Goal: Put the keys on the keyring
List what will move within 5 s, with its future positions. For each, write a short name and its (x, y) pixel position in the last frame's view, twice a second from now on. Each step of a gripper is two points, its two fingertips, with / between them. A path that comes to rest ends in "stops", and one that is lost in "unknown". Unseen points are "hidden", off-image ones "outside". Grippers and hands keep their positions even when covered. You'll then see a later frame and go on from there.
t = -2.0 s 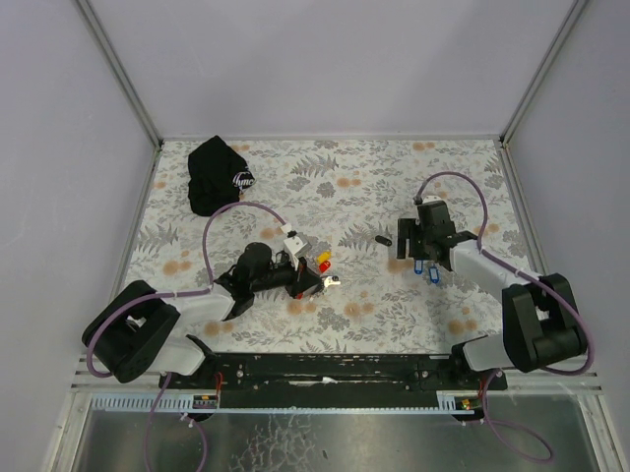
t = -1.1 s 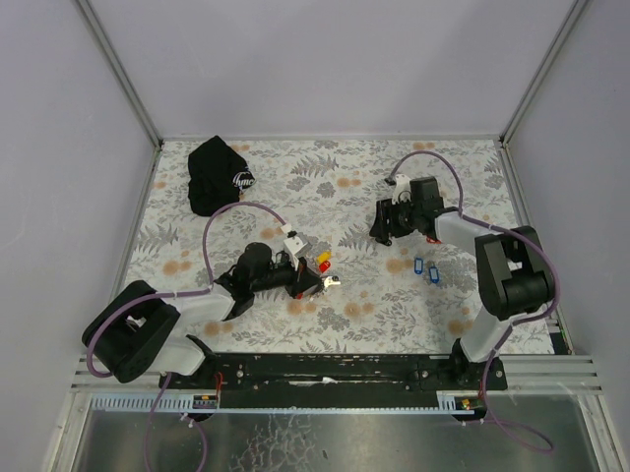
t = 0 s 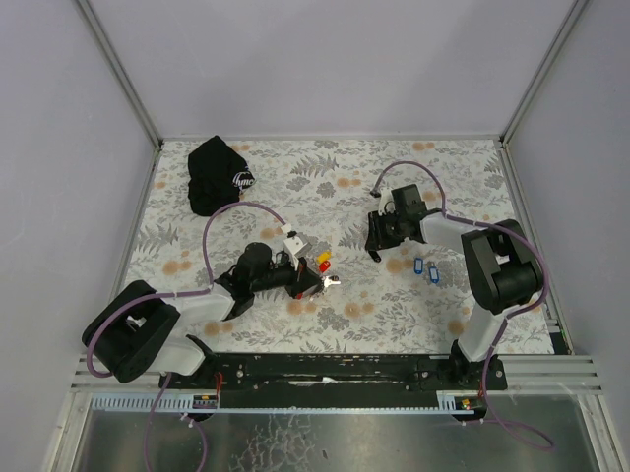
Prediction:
key with black tag: (373, 254) (369, 255) (368, 254) (368, 254) (369, 255) (373, 265) (374, 275) stops
robot's right gripper: (366, 248)/(373, 246) (366, 248)/(371, 247) (365, 244)/(371, 243) (350, 239)/(357, 236) (351, 242)/(358, 240) (371, 254)/(379, 252) (375, 265)/(386, 262) (376, 273)/(385, 265) (377, 275)/(384, 267) (377, 273)/(382, 266) (378, 269)/(379, 267)

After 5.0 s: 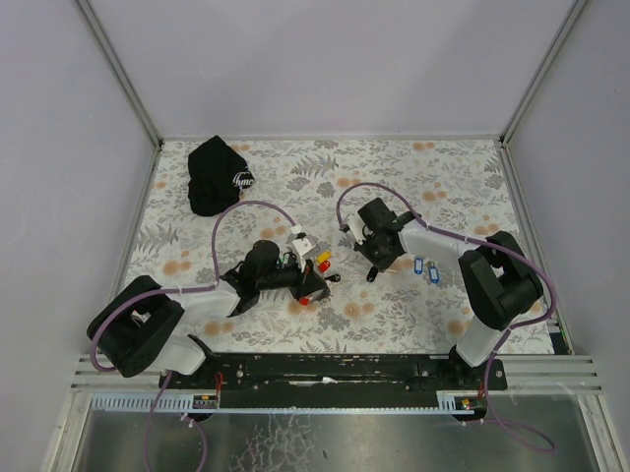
key with black tag: (375, 271) (369, 267) (365, 266) stops
robot's right gripper: (378, 268)/(379, 267) (370, 260)/(370, 260) (369, 264)/(370, 262) (369, 262)/(375, 259) (368, 268)/(374, 264) (368, 263)/(372, 260) (367, 266)/(371, 263) (368, 266)/(371, 264) (369, 265)/(370, 264) (367, 264)/(367, 264) (361, 261)/(361, 261)

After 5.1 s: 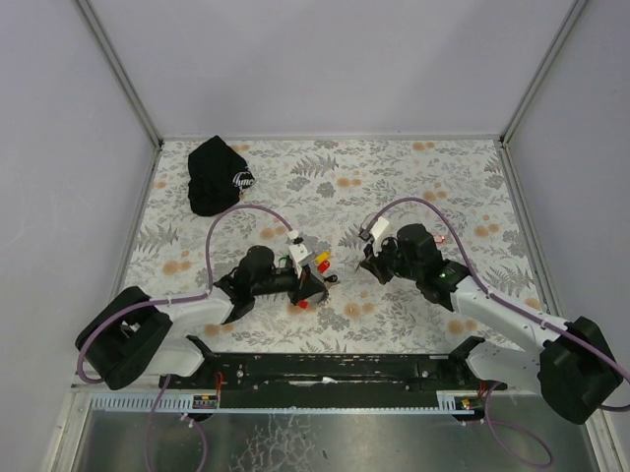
key with black tag: (362, 265) (352, 281) (345, 291) (341, 292) (342, 282) (343, 287) (341, 294) (341, 296) (340, 298) stops
robot's left gripper: (327, 287)/(327, 287) (327, 291)/(327, 291) (329, 298)/(329, 298) (330, 299)/(330, 299) (328, 293)/(328, 293) (329, 294)/(329, 294) (329, 294)/(329, 294) (329, 297)/(329, 297) stops
robot's right gripper: (361, 264)/(361, 264) (350, 282)/(350, 282) (343, 291)/(343, 291) (341, 297)/(341, 297) (340, 279)/(340, 279) (342, 284)/(342, 284) (342, 293)/(342, 293) (342, 294)/(342, 294) (340, 297)/(340, 297) stops

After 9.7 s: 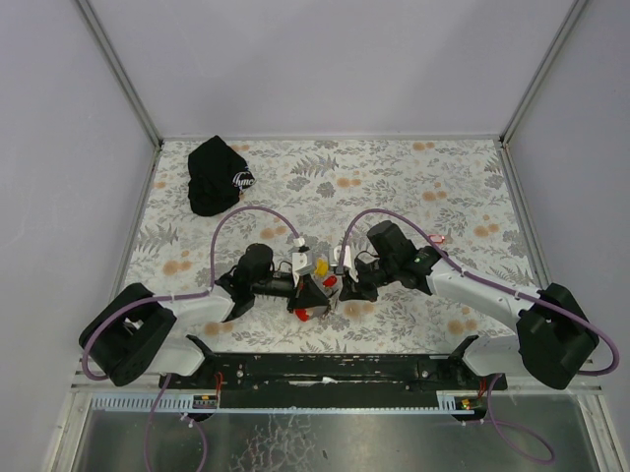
key with black tag: (338, 301) (352, 291) (356, 281) (354, 272) (354, 269) (354, 268) (353, 267) (353, 267) (353, 266) stops
keyring with red and yellow tagged keys: (317, 295) (314, 289) (311, 284) stops
robot's left gripper: (330, 301)/(330, 301) (327, 287)/(327, 287) (321, 281)/(321, 281) stops
robot's right gripper: (340, 298)/(340, 298) (354, 287)/(354, 287) (357, 273)/(357, 273) (356, 264)/(356, 264) (357, 253)/(361, 251) (359, 273)/(371, 263) (354, 264)/(362, 256) (353, 263)/(360, 256) (356, 261)/(361, 256) (357, 259)/(357, 259) (349, 262)/(349, 262)

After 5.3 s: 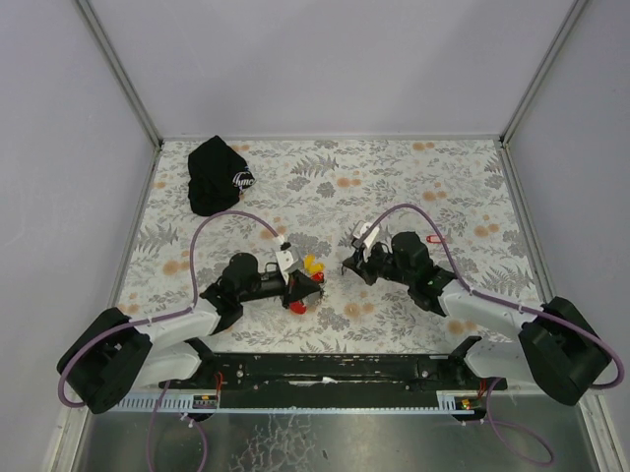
key with black tag: (345, 267) (339, 286) (337, 295) (336, 300) (335, 303) (335, 304) stops
keyring with red and yellow tagged keys: (308, 286) (312, 293) (312, 296) (312, 297) (313, 298) (313, 299) stops
robot's left gripper: (321, 286)/(321, 286) (325, 291)/(325, 291) (325, 297)/(325, 297) (327, 299)/(327, 299) (328, 300)/(328, 300) (328, 302)/(328, 302) (328, 303)/(328, 303) stops
robot's right gripper: (343, 263)/(343, 263) (338, 281)/(338, 281) (336, 291)/(336, 291) (336, 295)/(336, 295) (334, 298)/(334, 298) (335, 299)/(335, 299) stops

